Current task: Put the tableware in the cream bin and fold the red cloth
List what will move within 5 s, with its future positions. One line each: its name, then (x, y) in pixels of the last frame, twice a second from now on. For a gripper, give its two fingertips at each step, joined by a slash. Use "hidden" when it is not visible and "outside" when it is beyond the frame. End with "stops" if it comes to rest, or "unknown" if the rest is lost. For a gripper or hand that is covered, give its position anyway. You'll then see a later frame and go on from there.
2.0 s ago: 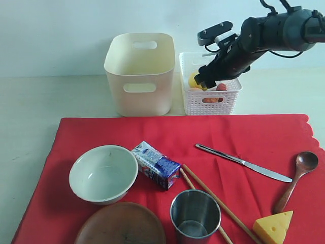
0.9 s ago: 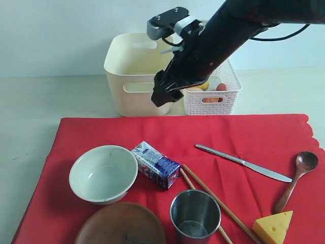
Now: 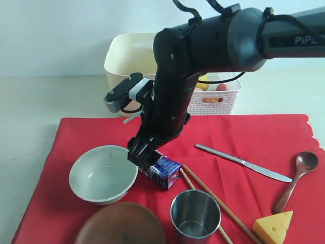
blue and white milk carton: (155, 165) (156, 165) (156, 165) (165, 126) (173, 87) (196, 48) (213, 44) (217, 67) (218, 77) (219, 84) (219, 85)
robot's right gripper: (142, 165)/(165, 138) (147, 179)/(170, 152) (153, 180)/(168, 162) (158, 171)/(172, 152) (165, 105)/(182, 86) (190, 61)/(211, 45) (209, 53)/(230, 45) (212, 71)/(230, 64) (210, 83)/(229, 76) (211, 72)/(237, 63) (224, 62)/(254, 51)

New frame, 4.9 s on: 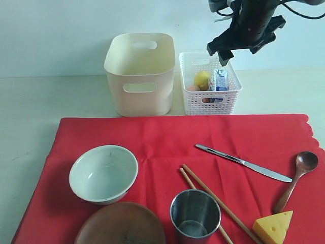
yellow cheese wedge: (273, 228) (273, 228) (273, 228) (273, 228) (273, 228) (273, 228) (273, 229) (273, 231) (270, 233) (260, 179) (248, 111)
robot's right gripper: (222, 62)/(251, 51) (248, 78)/(280, 66) (253, 93)/(284, 73) (271, 173)/(270, 130) (307, 228)/(281, 184) (292, 225)/(264, 187) (300, 243)/(271, 207) outside/(256, 215) outside/(257, 221) (263, 223)/(248, 191) (220, 134)/(229, 105)

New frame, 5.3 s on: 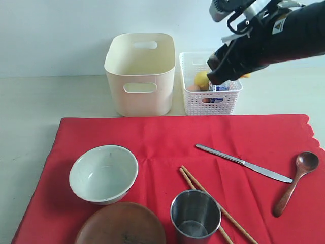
yellow cheese wedge: (240, 70) (223, 66) (207, 80) (204, 89) (199, 91) stops
robot's right gripper: (210, 66)/(232, 49) (202, 58)/(222, 51) (190, 76)/(208, 71) (189, 87)/(207, 81) (188, 75)/(209, 68) (196, 55)/(219, 48) (222, 55)/(251, 48) (253, 65)/(286, 56) (224, 111)/(253, 97) (203, 175)/(227, 155) (206, 206)/(230, 185)

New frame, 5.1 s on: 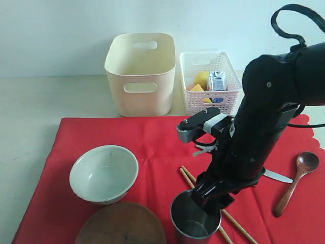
steel cup: (195, 218) (198, 212) (197, 191) (170, 103) (154, 67) (145, 51) (148, 59) (151, 68) (151, 73) (144, 74) (140, 74)
robot's right gripper: (207, 211)/(231, 190) (210, 210)/(218, 204) (206, 183)/(208, 182) (186, 102)/(187, 101) (164, 36)/(166, 36) (155, 50)/(156, 49) (157, 65)/(160, 64) (152, 60)/(167, 55) (166, 39)/(182, 34) (183, 20)/(192, 17) (218, 42)/(228, 38)

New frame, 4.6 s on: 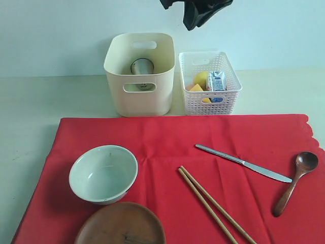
wooden chopstick: (219, 205) (219, 205) (219, 205) (219, 205) (219, 205) (219, 205) (221, 185) (223, 164) (189, 94) (155, 30) (150, 32)
wooden chopstick: (210, 208) (210, 208) (210, 208) (210, 208) (210, 208) (210, 208) (214, 186) (219, 164) (219, 180) (219, 196) (218, 197)
robot's right gripper: (187, 27)/(196, 24) (228, 48)/(238, 44) (258, 125)/(267, 119) (212, 172)/(220, 166) (214, 205)/(234, 189) (208, 220)/(227, 201) (217, 218)/(220, 216) (214, 188)/(217, 186) (175, 88)/(179, 86) outside (144, 5)/(147, 4)

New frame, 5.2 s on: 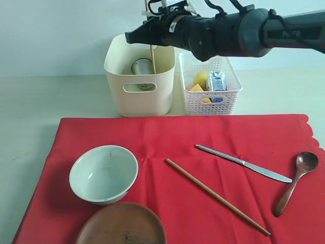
steel cup: (144, 74) (144, 74) (147, 73) (150, 73) stops
wooden chopstick: (151, 43) (133, 62) (133, 67) (133, 71) (134, 75) stops
wooden chopstick: (218, 197) (218, 197) (218, 197) (218, 197) (218, 197) (218, 197) (218, 197) (219, 198) (221, 200) (206, 142) (194, 101)
robot's right gripper: (145, 27)/(148, 26) (145, 63)/(157, 58) (154, 51)/(169, 45) (181, 54)/(196, 47) (211, 81)/(228, 73) (216, 145)/(230, 134) (206, 189)/(218, 178) (206, 201)/(217, 190) (215, 200)/(217, 198) (208, 159)/(211, 156) (179, 57)/(182, 55)

